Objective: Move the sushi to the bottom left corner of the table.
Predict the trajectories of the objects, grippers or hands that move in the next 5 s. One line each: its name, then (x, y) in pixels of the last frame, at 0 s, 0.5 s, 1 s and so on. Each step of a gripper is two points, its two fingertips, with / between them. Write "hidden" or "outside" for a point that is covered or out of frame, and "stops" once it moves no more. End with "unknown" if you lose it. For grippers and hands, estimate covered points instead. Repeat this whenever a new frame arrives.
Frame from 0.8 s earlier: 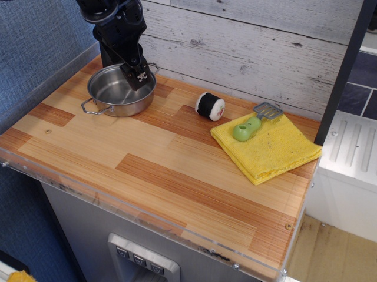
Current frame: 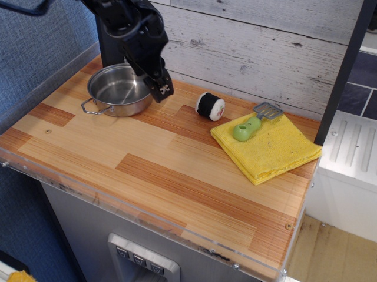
black and white sushi roll: (210, 106) (209, 106) (205, 105) (201, 104) (196, 103) (193, 92) (169, 77) (108, 75) (43, 86) (28, 108) (39, 124)
black robot gripper: (163, 100)/(140, 75) (187, 103)/(166, 79) (195, 110)/(177, 88) (202, 116)/(189, 96) (199, 116)/(189, 99) (196, 105)/(187, 88) (172, 90)/(163, 72) (111, 89)/(102, 71) (49, 102)/(37, 82) (41, 123)/(22, 103) (55, 137)/(33, 117)

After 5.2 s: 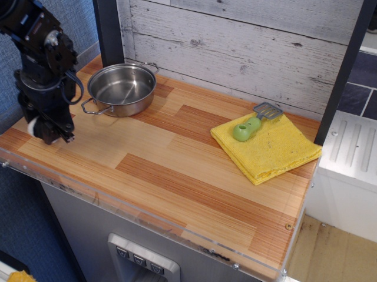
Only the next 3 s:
black and white sushi roll: (45, 129) (52, 129) (50, 132) (49, 135) stops
black robot gripper: (61, 142)/(38, 122) (65, 138)/(38, 116) (73, 115)/(44, 91) (80, 93)/(51, 67) (78, 85)/(48, 59) stops

